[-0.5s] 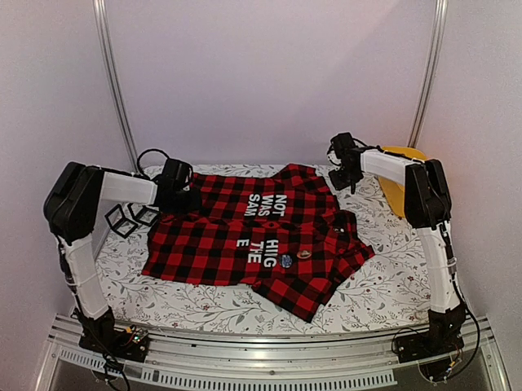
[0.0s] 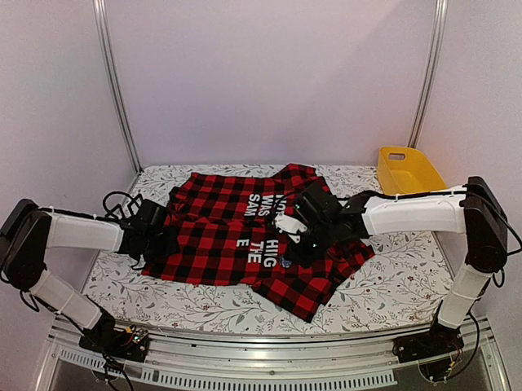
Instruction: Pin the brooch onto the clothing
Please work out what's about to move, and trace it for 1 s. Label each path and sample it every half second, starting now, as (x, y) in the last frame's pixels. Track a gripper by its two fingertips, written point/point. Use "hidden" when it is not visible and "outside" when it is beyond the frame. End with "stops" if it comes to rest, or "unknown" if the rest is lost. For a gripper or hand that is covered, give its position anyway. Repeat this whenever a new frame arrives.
red and black plaid shirt: (256, 233) (254, 239) (253, 246)
round blue brooch: (286, 261) hidden (288, 274)
robot's left gripper: (164, 250)/(179, 245) (156, 274)/(169, 264) (140, 271)/(160, 260)
robot's right gripper: (287, 256)/(288, 255) (304, 307)/(304, 307) (313, 296)/(321, 290)

